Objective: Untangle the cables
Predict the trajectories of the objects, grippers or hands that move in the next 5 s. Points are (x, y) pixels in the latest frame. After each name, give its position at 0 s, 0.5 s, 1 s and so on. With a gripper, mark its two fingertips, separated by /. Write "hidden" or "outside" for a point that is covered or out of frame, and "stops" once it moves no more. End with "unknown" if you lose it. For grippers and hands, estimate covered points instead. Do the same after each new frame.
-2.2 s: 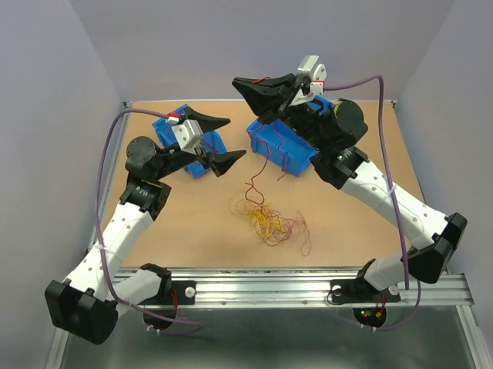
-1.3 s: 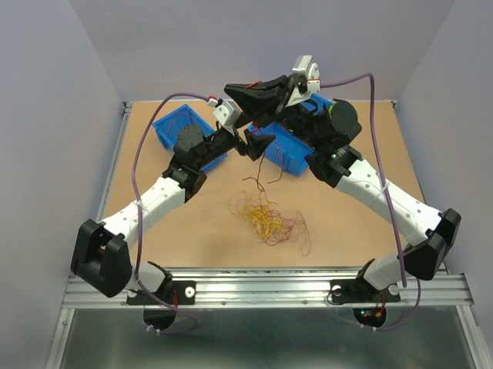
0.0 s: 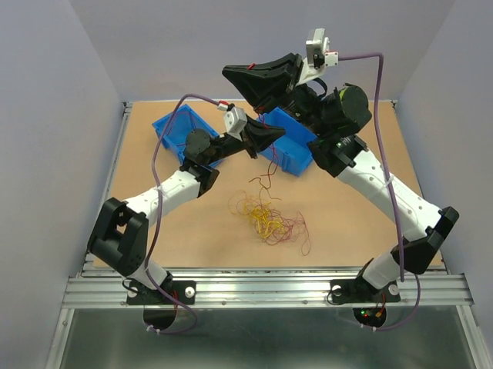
dark red cable: (263, 128) (270, 145) (255, 146) (241, 148) (225, 144) (199, 133) (191, 127) (190, 127) (186, 132) (184, 139) (186, 139)
yellow cable: (263, 219) (263, 219) (263, 219) (263, 220) (262, 216) (267, 213) stops
robot's left gripper: (284, 130)/(284, 130) (262, 128)/(262, 129) (242, 134)/(242, 135) (227, 124)/(227, 124) (215, 116)/(216, 116) (180, 106)/(181, 106) (174, 102)/(174, 102) (192, 105)/(192, 105) (175, 114)/(175, 114) (169, 127)/(169, 127) (175, 124)/(175, 124)
robot's right gripper: (225, 65)/(225, 65) (289, 121)/(289, 121) (276, 179)/(276, 179) (253, 214)/(264, 200) (253, 207)/(253, 207) (289, 198)/(289, 198) (301, 198)/(301, 198) stops

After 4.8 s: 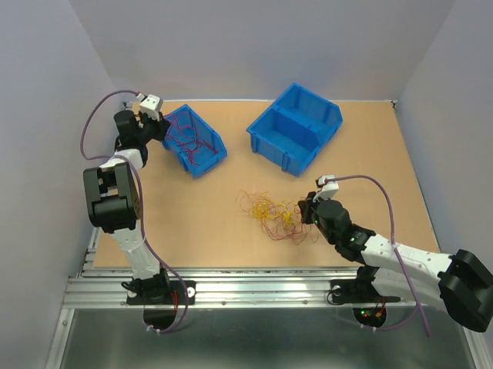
thin red cable: (281, 220) (281, 220) (281, 220) (280, 216) (275, 201) (267, 194) (269, 198) (273, 205) stops
yellow cable: (271, 212) (271, 212) (271, 212) (270, 211) (265, 205) (260, 202) (262, 203) (266, 204) stops
thin pink cable: (277, 218) (277, 218) (277, 218) (277, 217) (274, 212) (270, 212) (271, 211) (274, 210) stops
thin pink cable: (286, 224) (286, 224) (286, 224) (285, 222) (283, 217) (278, 216) (280, 215) (283, 213) stops
robot's left gripper: (170, 123)/(170, 123) (178, 127)/(179, 128) (169, 123)/(183, 128) (179, 113)/(198, 121) (232, 131)/(246, 150) (244, 155)/(254, 177) (273, 151)/(279, 164) (276, 158)/(283, 171) (272, 160)/(278, 172) (278, 156)/(286, 170) (283, 183)/(289, 193)
robot's right gripper: (299, 201)/(299, 201) (299, 201)/(299, 201) (296, 201)/(296, 201) (288, 199)/(288, 199) (281, 153)/(281, 153) (260, 148)/(260, 148) (251, 141)/(251, 141) (304, 44)/(304, 44) (282, 162)/(294, 155) (308, 187)/(323, 186) (323, 187)/(337, 189)

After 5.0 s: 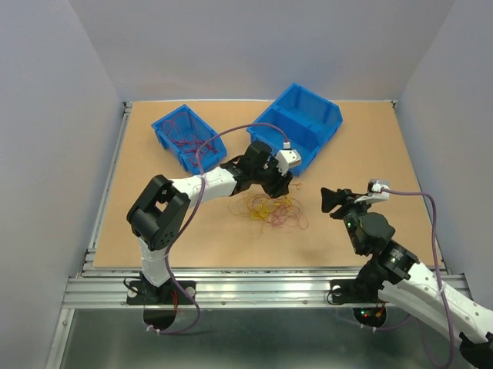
thin red cable: (277, 204) (277, 204) (277, 204) (277, 202) (278, 199) (277, 193) (253, 139) (217, 56) (196, 49) (185, 101) (186, 130)
thin pink cable: (276, 210) (276, 210) (276, 210) (276, 210) (276, 209) (274, 208) (269, 206) (263, 203) stops
robot's left gripper: (283, 183)/(289, 193) (281, 188)/(285, 195) (283, 187)/(287, 193) (286, 191)/(286, 191) (287, 177)/(287, 177) (285, 175)/(285, 175) (272, 129)/(272, 129) (215, 41)/(215, 41) (191, 28)/(191, 28) (183, 96)/(183, 96) (182, 124)/(182, 124)
robot's right gripper: (323, 187)/(337, 189) (321, 189)/(335, 190) (321, 188)/(335, 190) (322, 188)/(335, 190) (310, 191)/(324, 191) (285, 199)/(297, 194) (277, 187)/(277, 187) (277, 184)/(277, 184) (280, 188)/(280, 188) stops

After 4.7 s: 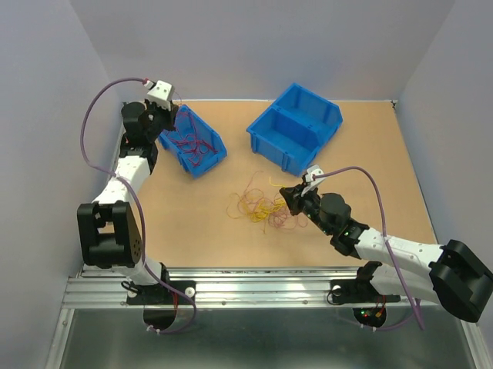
thin red cable: (182, 121) (188, 136) (192, 144) stops
yellow cable: (265, 206) (265, 206) (265, 206) (265, 202) (263, 197) (263, 194) (261, 194) (259, 194) (258, 194) (256, 193) (246, 187)
thin pink cable: (263, 201) (263, 201) (263, 201) (263, 201) (264, 200) (266, 200) (266, 199) (266, 199) (266, 198) (266, 197) (272, 172)
thin pink cable: (280, 213) (280, 213) (280, 213) (280, 212) (279, 211) (279, 211) (277, 212) (276, 211) (275, 209) (274, 207) (273, 201)
robot's left gripper: (178, 106)/(178, 106) (186, 133)/(186, 133) (186, 142)/(193, 145) (195, 111)/(217, 126) (243, 170)/(255, 191) (255, 175)/(263, 195) (266, 187)/(266, 187) (259, 168)/(259, 168) (258, 174)/(258, 174) (259, 176)/(259, 176) (220, 146)/(220, 146)
robot's right gripper: (281, 188)/(281, 188) (281, 188)/(281, 188) (281, 189)/(281, 189) (279, 184)/(279, 184) (269, 160)/(269, 160) (267, 162)/(267, 162) (273, 162)/(275, 160) (289, 176)/(309, 168) (267, 195)/(277, 186) (270, 182)/(275, 178) (308, 166)/(308, 166)

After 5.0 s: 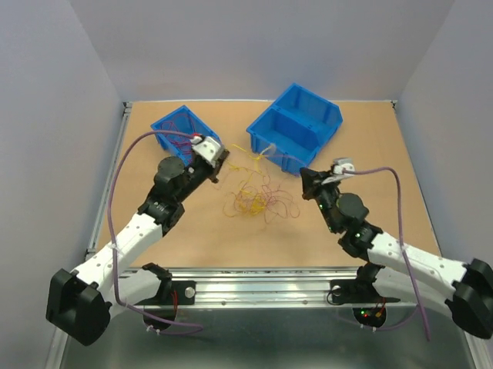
yellow cable: (246, 187) (205, 162) (214, 166) (218, 167) (219, 168) (219, 168) (219, 168) (221, 170) (222, 172) (220, 171) (217, 169)
thin pink cable: (272, 172) (347, 185) (324, 160) (301, 131) (298, 120) (291, 129) (285, 137) stops
thin pink cable: (273, 201) (227, 177) (231, 176) (233, 176) (233, 176) (233, 176) (235, 177) (237, 177) (239, 176) (244, 173) (259, 162)
robot's left gripper: (228, 151)/(228, 151) (200, 134)/(200, 134) (215, 142)/(215, 142) (220, 146)/(220, 146) (221, 146)/(221, 146) (221, 147)/(221, 147) (222, 149)/(222, 149) (222, 148)/(222, 148) (222, 150)/(222, 150) (222, 150)/(222, 150) (207, 141)/(207, 141)
robot's right gripper: (304, 167)/(304, 167) (361, 175)/(361, 175) (339, 151)/(339, 151) (310, 109)/(310, 109) (304, 86)/(304, 86) (288, 113)/(288, 113) (274, 125)/(290, 122) (249, 175)/(256, 160) (241, 177)/(247, 163) (245, 162)/(245, 162) (285, 135)/(285, 135)

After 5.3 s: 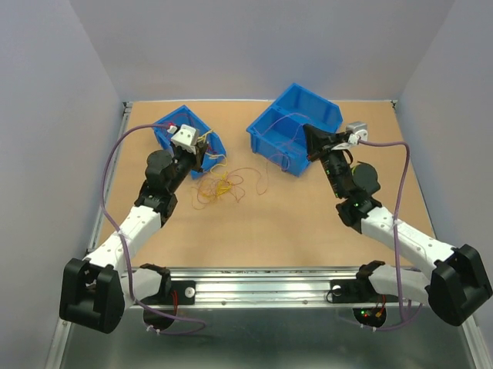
thin pink cable: (272, 151) (277, 128) (292, 103) (320, 77) (300, 85) (306, 91) (299, 117) (293, 139) (290, 147) stops
robot's left gripper: (207, 144)/(207, 144) (207, 144)/(207, 144) (209, 145)/(209, 145) (213, 147)/(213, 147) stops
robot's right gripper: (306, 123)/(306, 123) (310, 81)/(310, 81) (331, 21)/(331, 21) outside outside outside (311, 58)/(311, 58) (305, 121)/(305, 121) (297, 135)/(300, 136) (302, 134)/(318, 135) (304, 160)/(322, 159)

